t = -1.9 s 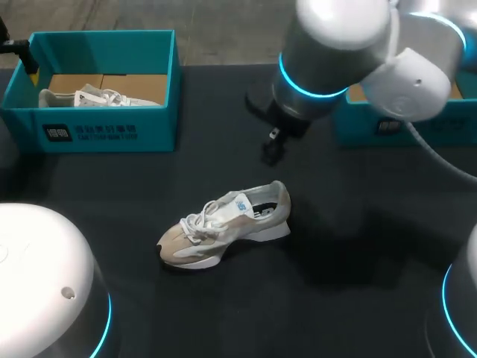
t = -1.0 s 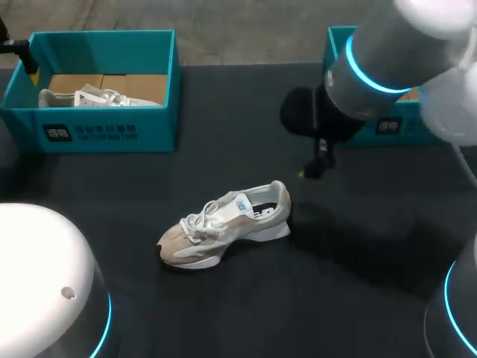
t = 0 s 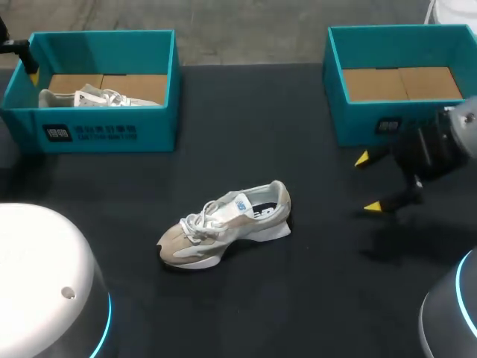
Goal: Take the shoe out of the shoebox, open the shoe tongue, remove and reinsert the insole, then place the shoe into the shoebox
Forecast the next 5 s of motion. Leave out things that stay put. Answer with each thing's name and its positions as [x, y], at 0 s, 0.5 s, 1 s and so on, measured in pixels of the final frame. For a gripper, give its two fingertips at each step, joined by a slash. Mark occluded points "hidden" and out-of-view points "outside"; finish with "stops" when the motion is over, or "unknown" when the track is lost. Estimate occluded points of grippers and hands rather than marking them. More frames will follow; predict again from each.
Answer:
robot's right gripper: [367, 207]/[359, 169] [370, 214]/[362, 176] [372, 216]/[366, 178] [375, 219]/[370, 182] [373, 217]/[367, 180] [373, 217]/[368, 180] [373, 216]/[368, 180] [362, 216]/[356, 180] [344, 214]/[336, 178] [323, 210]/[314, 176] [305, 212]/[293, 180]

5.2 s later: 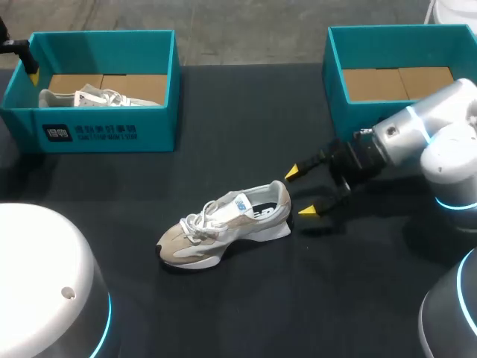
white and beige sneaker: [226, 225] [226, 225] [226, 225] [226, 225] [227, 224] [228, 222] [237, 223] [247, 225] [254, 226] stops
black insole: [227, 230] [227, 230] [227, 230] [227, 230] [228, 228] [230, 226] [239, 227] [248, 228] [255, 229] stops
robot's right gripper: [300, 214]/[288, 183] [286, 219]/[274, 188] [275, 225]/[263, 195] [271, 229]/[259, 200] [270, 230]/[259, 204] [272, 229]/[263, 202] [287, 230]/[282, 201] [296, 235]/[294, 206] [299, 240]/[297, 211] [297, 243]/[295, 214] [297, 243]/[295, 214]

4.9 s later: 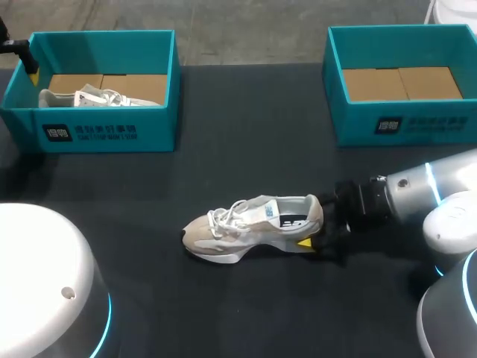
robot's left gripper: [34, 82]/outside [34, 82]/outside [33, 86]/outside [53, 84]/[14, 96] [57, 81]/[29, 103] [72, 86]/[62, 113] [76, 99]/[88, 124] [70, 103]/[92, 121] [73, 118]/[107, 128] [85, 139]/[127, 142] [112, 161]/[154, 168]

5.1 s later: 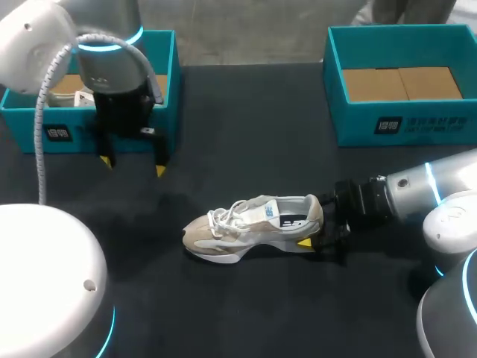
robot's left gripper: [116, 165]/[158, 171] [159, 180]/[201, 186] [206, 188]/[248, 194] [236, 194]/[276, 202] [249, 198]/[288, 207] [252, 205]/[289, 216] [236, 208]/[275, 216] [224, 207]/[264, 211] [229, 210]/[253, 212] [230, 206]/[232, 206] [203, 209]/[205, 210]

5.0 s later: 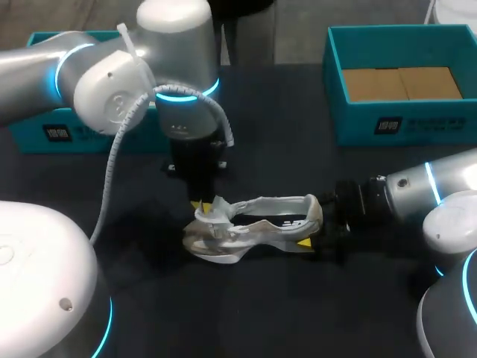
robot's left gripper: [203, 209]/[205, 210] [197, 223]/[199, 223] [189, 220]/[213, 224] [192, 199]/[227, 215] [212, 168]/[232, 192] [236, 170]/[237, 176] [256, 182]/[256, 182] [265, 206]/[265, 206] [278, 218]/[278, 219] [285, 221]/[285, 222] [286, 221]/[286, 221]

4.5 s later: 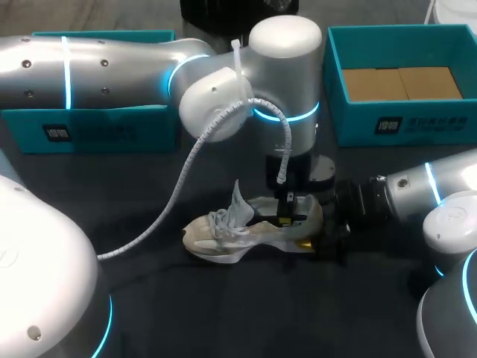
black insole: [253, 231] [253, 231] [253, 231] [253, 232] [253, 232] [253, 233] [253, 233] [253, 232] [253, 228] [254, 224] [254, 221]
robot's left gripper: [285, 221]/[285, 222] [286, 221]/[286, 221] [285, 224]/[285, 225] [282, 230]/[282, 230] [284, 234]/[284, 235] [284, 226]/[281, 239] [281, 227]/[279, 238] [278, 231]/[278, 232] [276, 225]/[276, 226] [271, 220]/[271, 221] [266, 215]/[266, 216]

